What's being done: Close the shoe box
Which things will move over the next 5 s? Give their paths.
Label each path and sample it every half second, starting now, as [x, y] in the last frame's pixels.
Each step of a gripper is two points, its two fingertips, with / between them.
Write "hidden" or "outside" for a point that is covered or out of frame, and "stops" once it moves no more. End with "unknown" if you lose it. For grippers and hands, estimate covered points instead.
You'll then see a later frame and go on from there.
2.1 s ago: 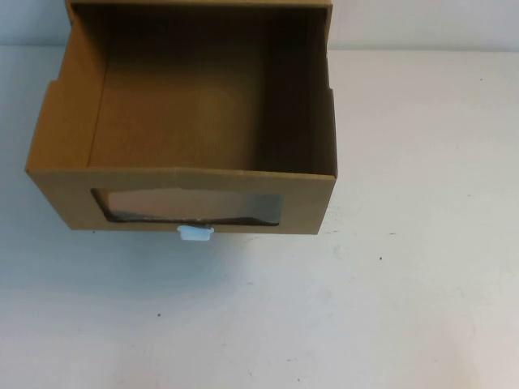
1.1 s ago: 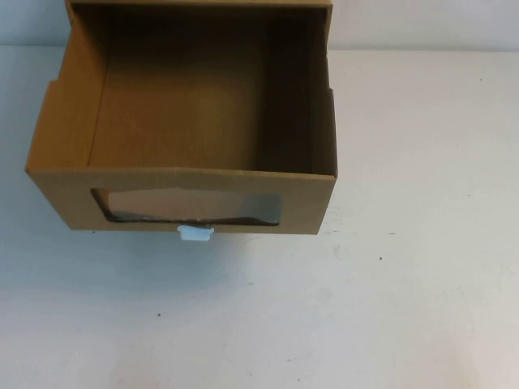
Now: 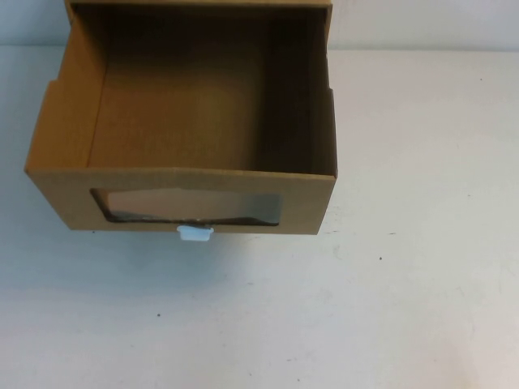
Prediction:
brown cardboard shoe box drawer: [187, 120] [187, 120] [187, 120] [187, 120] [187, 122] [187, 122] [187, 122] [187, 122] [189, 116] [191, 111] [191, 103]
right gripper: outside outside outside outside outside outside outside [398, 211]/[400, 222] [295, 199]/[298, 211] [192, 188]/[196, 199] [163, 170]/[167, 182]

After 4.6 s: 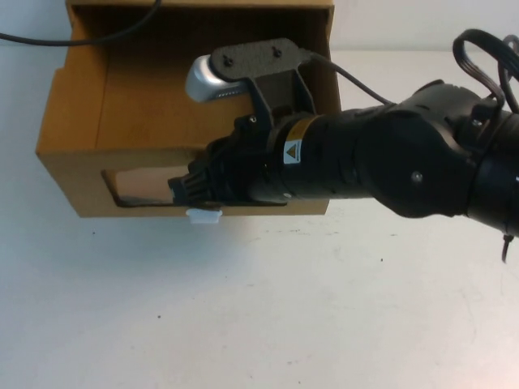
brown cardboard shoe box drawer: [191, 109] [191, 101] [193, 95] [196, 91] [197, 78] [197, 77] [198, 70] [200, 63] [203, 59] [202, 53] [201, 51]
right gripper: [171, 186]/[175, 197] [161, 166]/[166, 178] [159, 147]/[164, 160] [170, 129]/[174, 141] [182, 91]/[184, 102] [157, 70]/[160, 83] [169, 48]/[172, 60] [173, 40]/[175, 52] [177, 39]/[179, 51] outside outside

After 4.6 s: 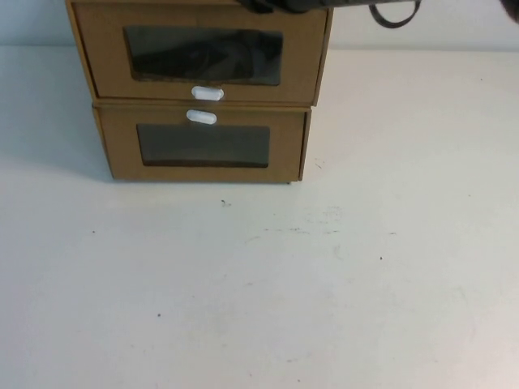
right gripper: outside outside outside outside [505, 299]/[510, 286] [495, 304]/[503, 289] outside outside outside outside outside

